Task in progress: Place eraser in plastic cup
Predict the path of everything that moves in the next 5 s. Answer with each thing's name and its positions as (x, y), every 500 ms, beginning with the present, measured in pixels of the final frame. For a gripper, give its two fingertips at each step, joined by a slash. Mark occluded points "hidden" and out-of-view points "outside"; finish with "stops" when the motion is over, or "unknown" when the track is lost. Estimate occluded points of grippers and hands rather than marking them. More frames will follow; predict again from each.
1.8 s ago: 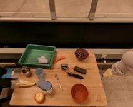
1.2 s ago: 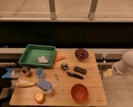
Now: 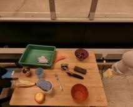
robot's right gripper: (106, 75)/(118, 73) (105, 74)/(117, 72) (93, 70)/(103, 65) (84, 70)/(90, 61) (83, 70)/(88, 61) (74, 72)/(78, 64) (76, 74)/(80, 65) (78, 73)/(82, 65) (79, 74)/(83, 66) (77, 73)/(81, 66) (76, 73)/(79, 66)

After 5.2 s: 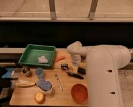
dark rectangular eraser: (80, 70) (80, 70) (80, 70) (81, 70) (79, 65) (76, 57) (67, 50) (59, 46) (58, 45) (49, 49) (37, 56)
robot's right gripper: (76, 73)/(79, 65) (75, 72)/(78, 65) (75, 71)/(77, 66) (77, 68)/(77, 67) (78, 62)/(79, 62) (77, 53)/(77, 52) (67, 45)/(67, 44) (57, 41)/(57, 40) (57, 41)/(58, 40) (49, 44)/(50, 44) (36, 52)/(36, 51)

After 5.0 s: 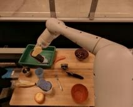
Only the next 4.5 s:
dark rectangular eraser: (37, 56) (33, 59) (32, 61) (33, 64) (33, 66) (33, 68) (35, 67) (36, 67) (37, 69) (39, 71)
robot's right gripper: (36, 52)/(36, 51) (31, 55)/(31, 55) (30, 58)/(30, 57) (29, 60)/(29, 59) (30, 62)/(30, 62) (31, 64)/(32, 63) (33, 63)/(33, 62) (33, 66)/(34, 61) (33, 68)/(35, 60) (34, 69)/(36, 60)

